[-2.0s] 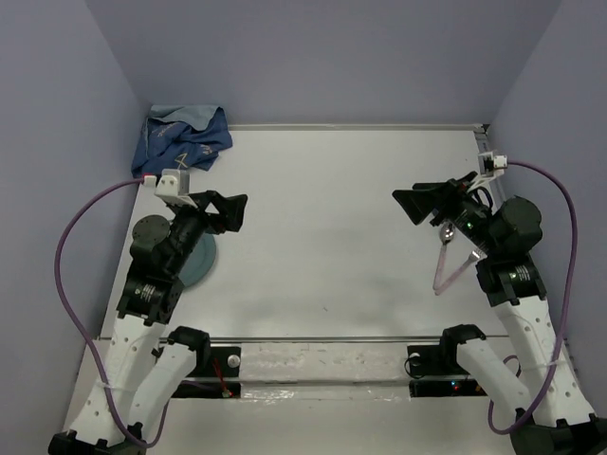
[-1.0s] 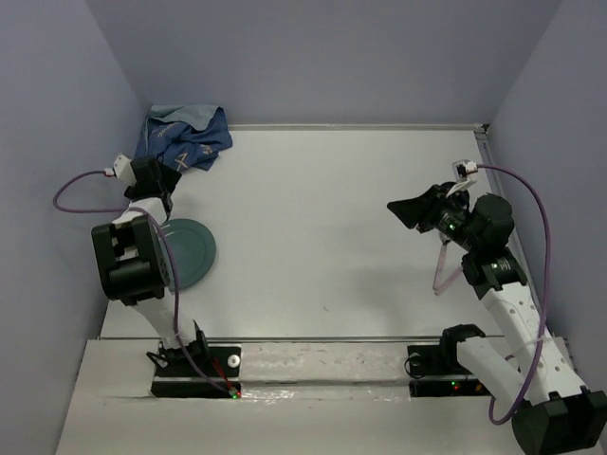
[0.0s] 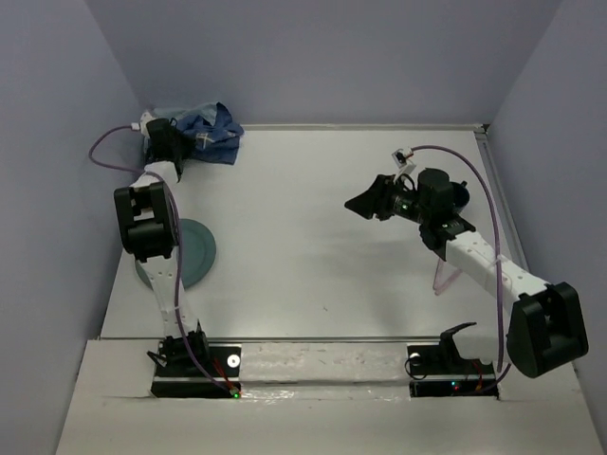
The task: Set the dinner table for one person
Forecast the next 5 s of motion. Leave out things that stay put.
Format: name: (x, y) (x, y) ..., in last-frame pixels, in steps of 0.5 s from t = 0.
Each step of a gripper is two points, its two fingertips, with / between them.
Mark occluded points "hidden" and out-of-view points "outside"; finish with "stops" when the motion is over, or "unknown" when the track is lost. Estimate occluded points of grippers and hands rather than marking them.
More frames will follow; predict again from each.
blue cloth placemat: (196, 134) (283, 158) (294, 193) (294, 193) (294, 193) (294, 193) (294, 193) (294, 193) (294, 193) (298, 182) (308, 157)
robot's left gripper: (195, 137)/(195, 137) (277, 121)/(277, 121) (274, 193)/(298, 186) (250, 257)/(264, 243) (257, 247)/(262, 233) (263, 236)/(265, 230) (261, 241)/(265, 233) (261, 248)/(267, 239) (264, 243)/(267, 237) (263, 233)/(263, 233) (222, 143)/(222, 143)
robot's right gripper: (345, 203)/(354, 202) (348, 186)/(360, 185) (363, 198)/(370, 199) (355, 206)/(356, 206) (352, 211)/(353, 211) (343, 202)/(352, 203) (332, 187)/(342, 187) (327, 186)/(339, 186) (334, 183)/(343, 184) (333, 178)/(333, 178) (357, 101)/(357, 101)

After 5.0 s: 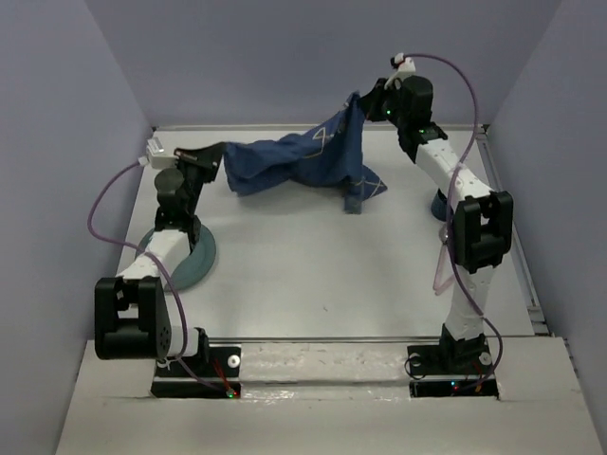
blue cloth placemat: (308, 157) (318, 167) (309, 198) (309, 198) (309, 198) (309, 198) (318, 198) (322, 201) (322, 201) (320, 198) (334, 193)
robot's left gripper: (222, 142)/(222, 142) (204, 184)/(207, 174) (204, 227)/(216, 210) (206, 250)/(216, 236) (211, 241)/(221, 229) (217, 240)/(228, 229) (221, 241)/(232, 231) (240, 260)/(251, 249) (238, 260)/(244, 252) (234, 236)/(234, 236) (177, 136)/(177, 136)
robot's right gripper: (357, 100)/(357, 100) (375, 186)/(375, 186) (389, 235)/(400, 238) (387, 250)/(397, 254) (380, 247)/(390, 256) (383, 248)/(391, 258) (405, 238)/(405, 238) (414, 235)/(414, 235) (410, 236)/(410, 236) (413, 229)/(413, 229) (496, 131)/(496, 131)

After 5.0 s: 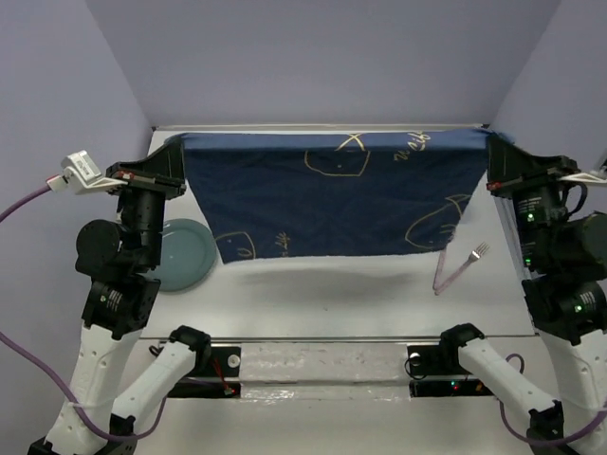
blue cloth placemat: (334, 193) (316, 206) (321, 108) (318, 155) (313, 205) (316, 214) (319, 218) stops
robot's left gripper: (177, 136)/(177, 136) (193, 121)/(193, 121) (199, 80)/(199, 80) (222, 192)/(222, 192) (224, 241)/(224, 241) (225, 250)/(225, 250) (224, 256)/(224, 256) (224, 261)/(230, 255) (213, 238)/(227, 227) (175, 194)/(206, 186) (175, 209)/(208, 203)
robot's right gripper: (496, 131)/(496, 131) (442, 116)/(442, 116) (446, 68)/(446, 68) (416, 190)/(416, 190) (405, 248)/(405, 248) (406, 258)/(406, 258) (407, 266)/(407, 266) (407, 266)/(411, 269) (413, 234)/(424, 241) (333, 219)/(343, 220) (227, 231)/(235, 230)

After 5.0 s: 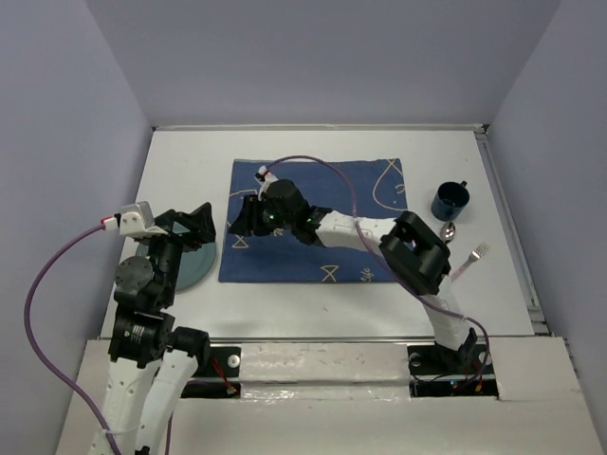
teal plate: (175, 255) (175, 255) (175, 255) (171, 253) (204, 233) (282, 196) (316, 209) (318, 214) (319, 217) stops
robot's left gripper: (174, 208)/(208, 202) (180, 207)/(213, 202) (180, 206)/(213, 202) (180, 205)/(213, 202) (177, 206)/(211, 204) (179, 205)/(212, 203) (182, 205)/(215, 203) (183, 205)/(216, 203) (184, 205)/(217, 203) (188, 205)/(220, 203) (268, 216)/(292, 219)
robot's right gripper: (230, 229)/(238, 228) (213, 242)/(222, 242) (206, 247)/(210, 247) (204, 247)/(206, 247) (221, 219)/(221, 219) (319, 191)/(319, 191) (347, 204)/(347, 204) (347, 210)/(347, 210) (348, 215)/(348, 215) (352, 211)/(363, 222) (423, 178)/(424, 179)

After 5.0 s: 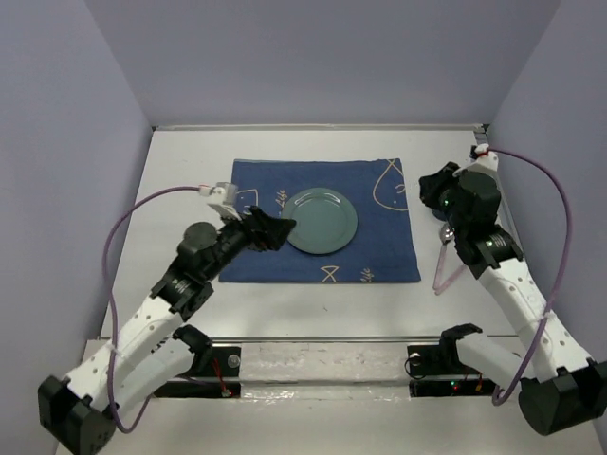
pink-handled spoon: (443, 253) (443, 253) (443, 253) (445, 254) (441, 232) (396, 221) (375, 216) stops
pink-handled fork: (463, 268) (463, 268) (463, 268) (463, 268) (463, 268) (463, 268) (463, 268) (463, 268) (463, 268) (462, 268) (447, 252)
robot's left gripper: (269, 216)/(292, 219) (260, 223)/(286, 236) (233, 228)/(261, 242) (231, 228)/(260, 242) (229, 226)/(258, 240) (225, 221)/(255, 232) (222, 218)/(253, 227) (225, 218)/(255, 228) (221, 223)/(251, 236) (213, 231)/(241, 247) (211, 232)/(238, 249)
robot's right gripper: (423, 178)/(424, 179) (448, 242)/(453, 245) (443, 257)/(448, 260) (442, 261)/(442, 261) (440, 237)/(440, 237) (385, 224)/(385, 224) (377, 223)/(377, 223) (374, 223)/(377, 223) (440, 212)/(446, 216) (450, 269)/(460, 278) (455, 271)/(455, 271)

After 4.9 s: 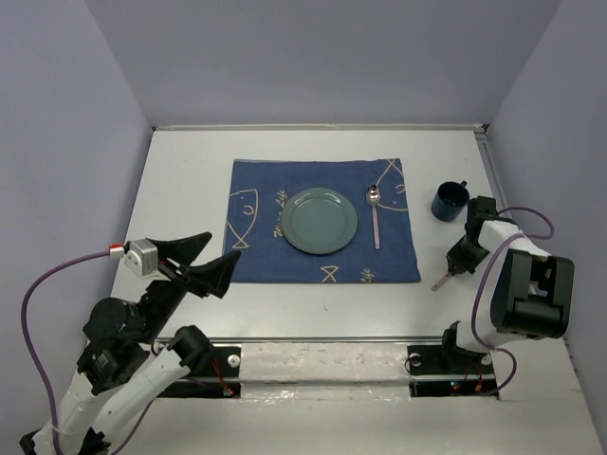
pink-handled fork: (461, 264) (391, 200) (293, 186) (267, 206) (261, 221) stops
robot's left gripper: (211, 232)/(238, 249) (219, 228)/(249, 240) (232, 228)/(258, 230) (220, 230)/(247, 230) (219, 227)/(246, 228) (220, 226)/(247, 227) (221, 226)/(248, 228) (221, 226)/(248, 228) (222, 225)/(248, 228) (225, 226)/(251, 231) (227, 226)/(253, 231)
robot's right gripper: (454, 272)/(454, 272) (396, 201)/(396, 201) (295, 186)/(295, 186) (264, 207)/(264, 207) (258, 224)/(258, 224) (264, 230)/(264, 230) (263, 227)/(269, 228) (265, 212)/(278, 214) (440, 172)/(450, 179) (438, 191)/(448, 196) (443, 193)/(443, 193)

